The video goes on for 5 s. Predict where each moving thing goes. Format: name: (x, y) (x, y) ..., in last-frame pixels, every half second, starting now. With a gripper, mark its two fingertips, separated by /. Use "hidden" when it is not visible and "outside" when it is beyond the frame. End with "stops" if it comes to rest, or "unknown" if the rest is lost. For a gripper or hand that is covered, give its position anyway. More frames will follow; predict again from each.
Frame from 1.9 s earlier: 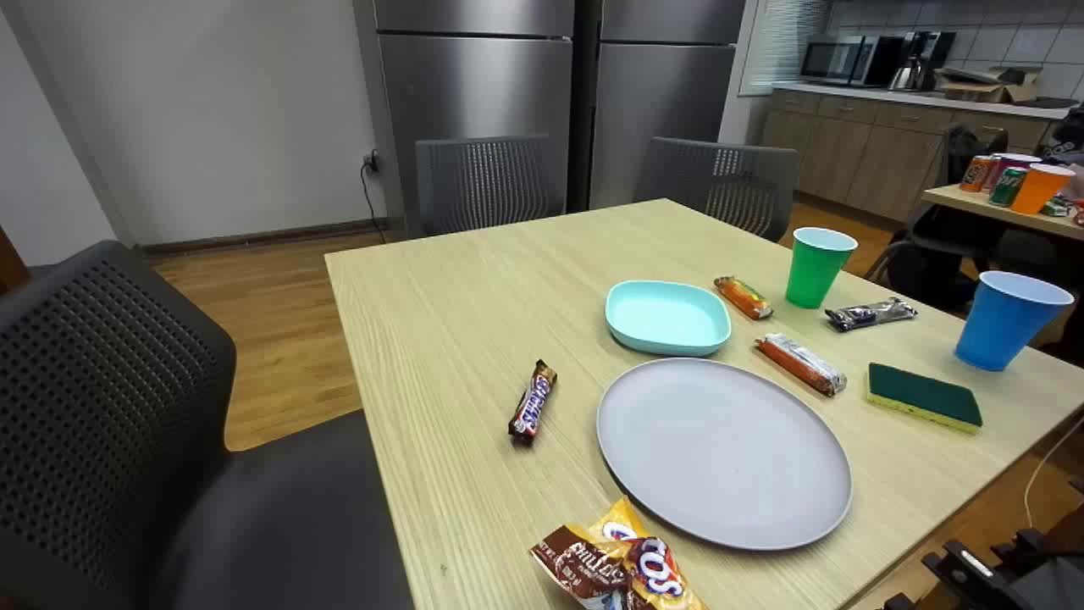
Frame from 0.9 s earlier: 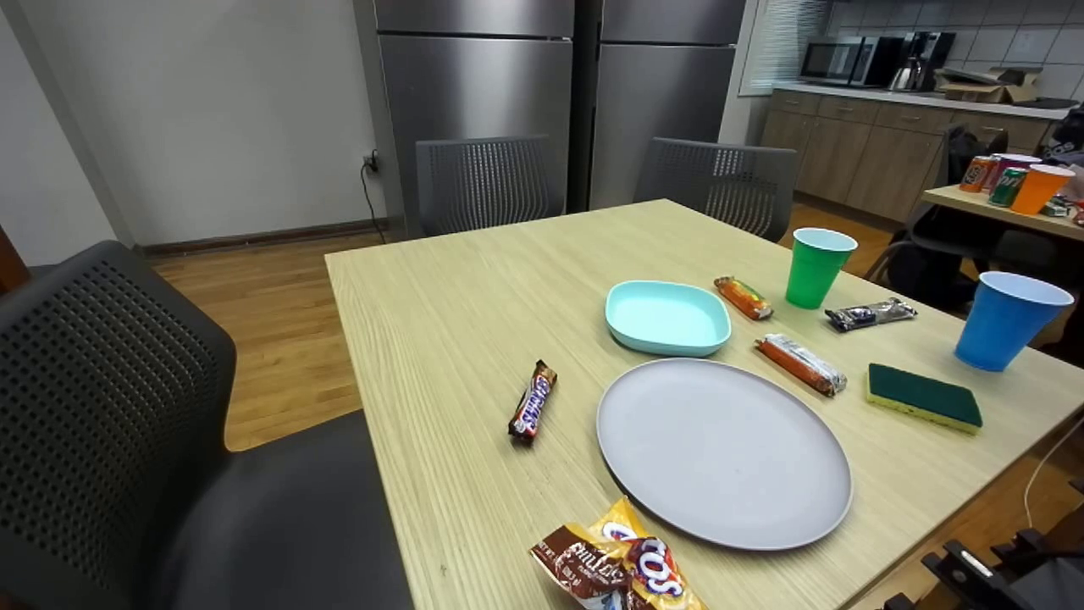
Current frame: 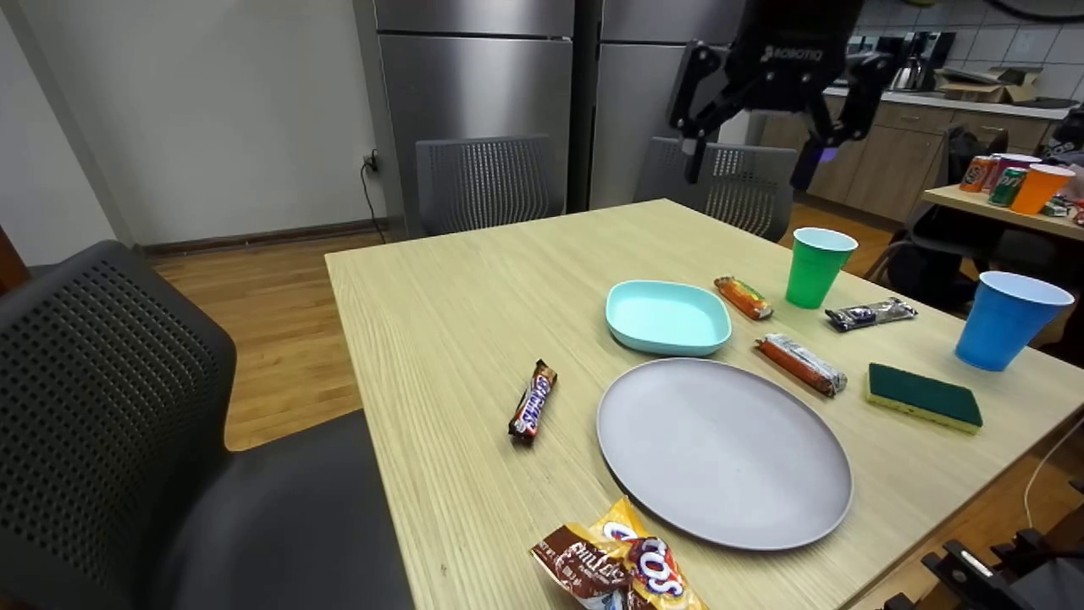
gripper: (791, 184)/(694, 181) (725, 227)/(634, 221) (722, 226)/(632, 220) (732, 244)/(642, 239) (687, 290)/(602, 288) (626, 324)/(548, 323) (585, 365)/(511, 361) (577, 390)/(508, 383) (566, 398)/(513, 393) (548, 399)/(529, 396) (544, 386)/(528, 384)

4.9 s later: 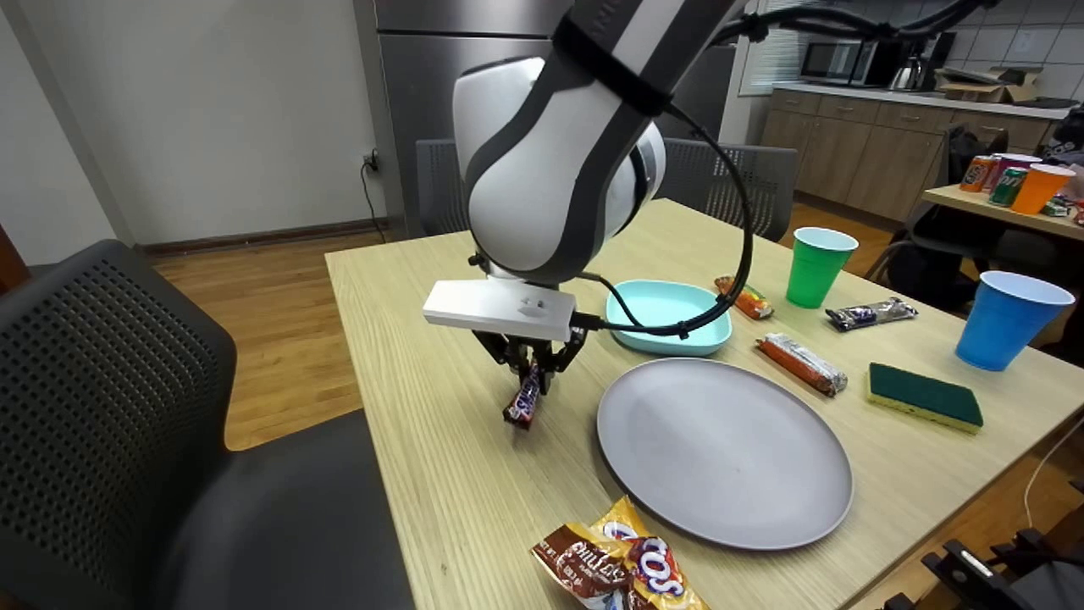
Snickers chocolate bar: (528, 390) (574, 338) (619, 294) (647, 275) (647, 276) (636, 287) (635, 306) stops
gripper: (543, 390)/(527, 388) (579, 339)/(562, 339) (635, 294)/(619, 295) (668, 272)/(654, 272) (660, 274)/(646, 274) (650, 286)/(637, 286) (656, 287)/(627, 288) (672, 266)/(617, 271) (691, 246)/(632, 258) stops

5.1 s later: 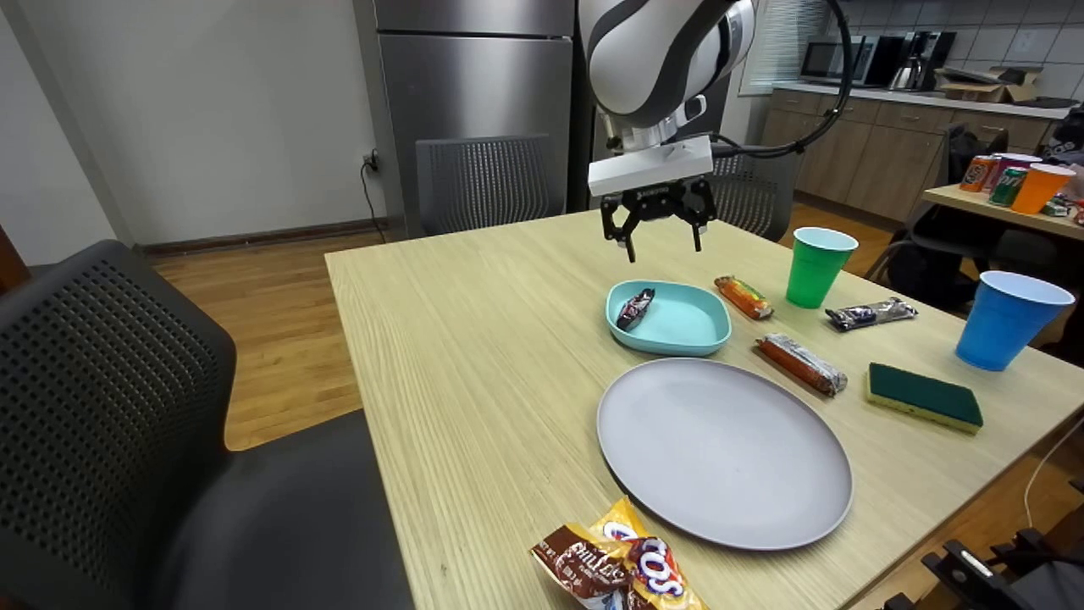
gripper: (695, 247)/(635, 260) (700, 239)/(643, 252) (730, 234)/(678, 244) (744, 232)/(693, 241) (764, 207)/(713, 214) (792, 203)/(740, 206) (801, 214)/(750, 218) (800, 234)/(749, 238) (799, 244)/(749, 248) (799, 245)/(754, 249) (786, 250)/(770, 252)

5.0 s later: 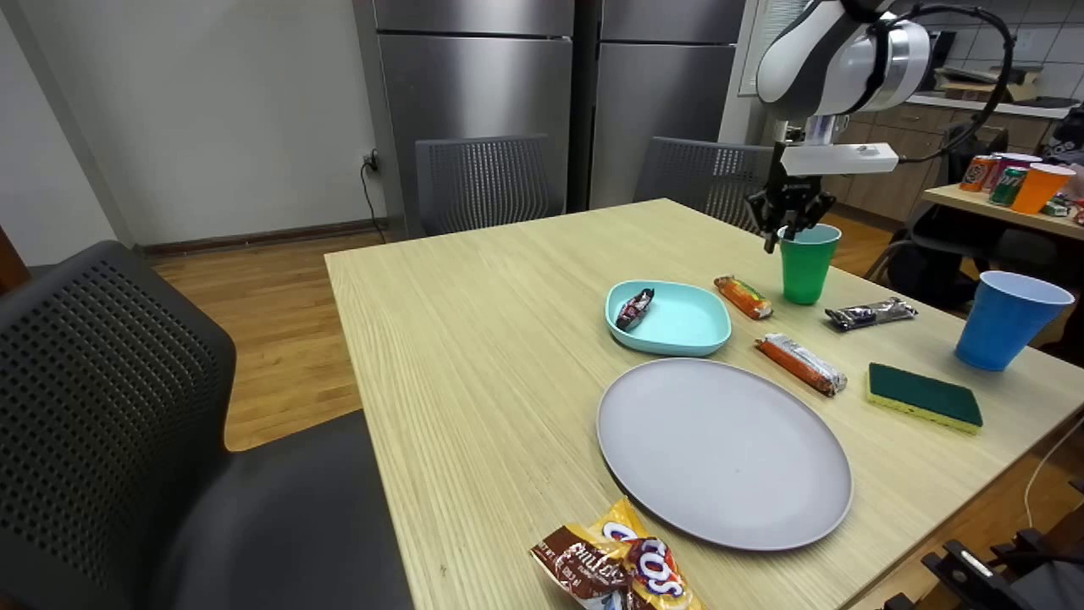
green plastic cup: (808, 263) (801, 262) (792, 254) (777, 234) (756, 225) (747, 241) (735, 272) (717, 310) (698, 342) (683, 361) (673, 371)
gripper: (786, 250)/(770, 252) (779, 245)/(776, 245) (776, 240)/(774, 240) (765, 213)/(762, 213) (740, 206)/(737, 207) (729, 223)/(726, 224) (711, 256)/(708, 257) (694, 291)/(691, 293) (666, 328)/(663, 330) (654, 345)/(651, 346) (659, 341)/(633, 356)

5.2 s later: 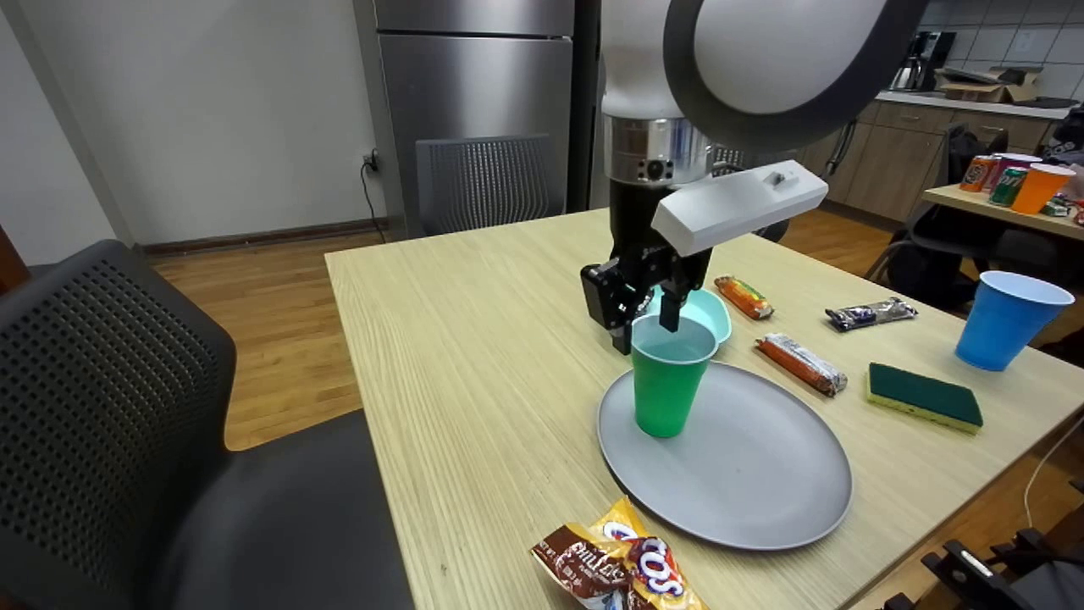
gripper: (664, 327)/(623, 349) (666, 266)/(603, 293) (684, 208)/(617, 221) (727, 176)/(664, 183) (756, 191)/(697, 198) (754, 191)/(695, 198) (759, 197)/(703, 204) (771, 225)/(720, 228) (762, 246)/(715, 249) (765, 260)/(721, 263) (767, 280)/(725, 285)

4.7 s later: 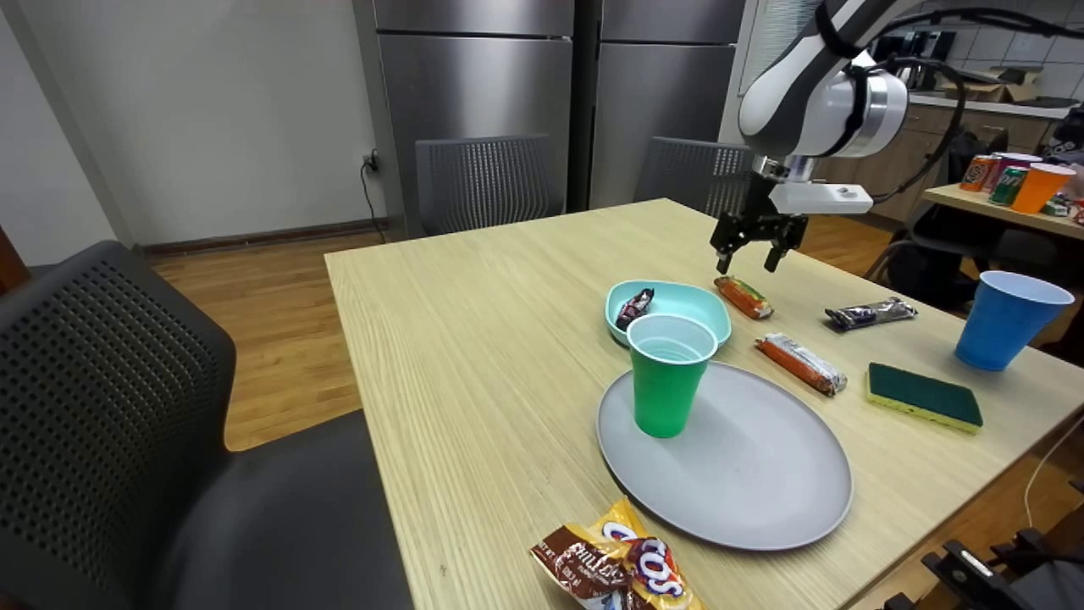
orange and green snack bar: (744, 298) (744, 298) (742, 297) (739, 287) (730, 269) (706, 280) (682, 290) (674, 300) (678, 310) stops
gripper: (767, 269)/(724, 273) (766, 287)/(725, 292) (756, 294)/(729, 298) (748, 289)/(731, 292) (744, 254)/(726, 256) (715, 258)/(696, 260) (683, 284)/(662, 286) (682, 298)/(660, 298) (686, 298)/(659, 298) (701, 286)/(649, 287) (726, 272)/(682, 284)

